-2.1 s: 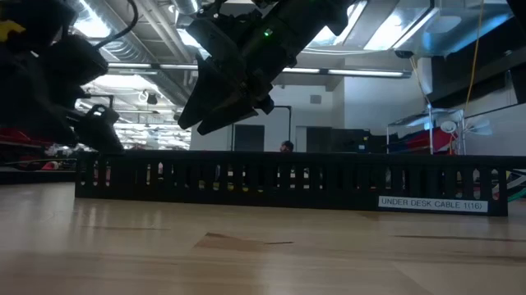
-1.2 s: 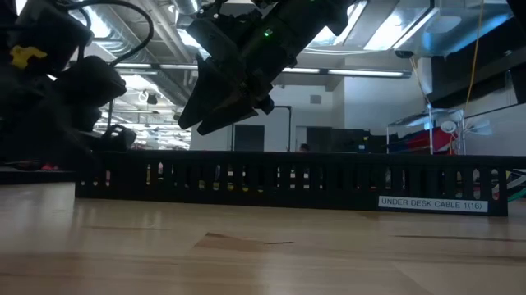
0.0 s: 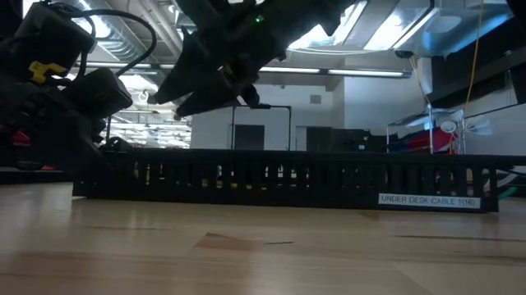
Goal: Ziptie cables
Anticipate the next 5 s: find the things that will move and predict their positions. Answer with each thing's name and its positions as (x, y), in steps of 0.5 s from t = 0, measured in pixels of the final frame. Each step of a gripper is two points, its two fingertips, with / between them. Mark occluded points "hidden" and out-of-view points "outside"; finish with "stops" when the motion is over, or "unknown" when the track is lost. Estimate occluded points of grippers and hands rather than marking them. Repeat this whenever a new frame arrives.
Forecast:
black slotted cable tray: (288, 179) (287, 178) (286, 178) (285, 178) (293, 175) (298, 174) (291, 176) (282, 177) stops
robot's left gripper: (136, 194)/(115, 188) (137, 194)/(117, 188) (138, 194)/(118, 187) (138, 193)/(119, 188) (142, 191)/(121, 187) (153, 183)/(134, 177) (144, 195)/(125, 191) (148, 187)/(129, 176) (163, 120)/(141, 93) (180, 54)/(173, 33) (187, 39)/(187, 38)
robot's right gripper: (162, 97)/(180, 111) (179, 135)/(195, 144) (182, 165)/(201, 170) (164, 151)/(181, 158) (136, 147)/(157, 157) (126, 141)/(148, 151) (139, 150)/(159, 158) (136, 147)/(167, 161) (180, 81)/(200, 98) (238, 4)/(246, 24) (322, 30)/(322, 33)

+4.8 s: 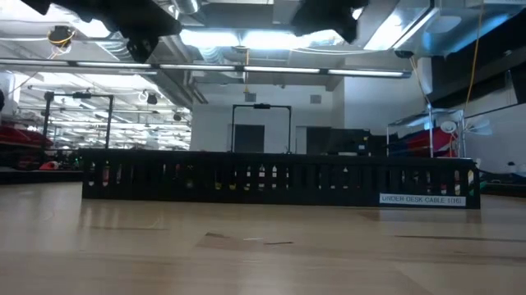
robot's left gripper: (182, 34)/(182, 32) (189, 38)/(189, 38) (188, 26)/(188, 25) (189, 17)/(189, 17) (161, 38)/(161, 38) (134, 58)/(134, 58) (132, 67)/(132, 66) stops
robot's right gripper: (289, 24)/(291, 33) (377, 37)/(377, 38) (417, 38)/(416, 39) (431, 61)/(430, 62) (424, 66)/(423, 67) stops

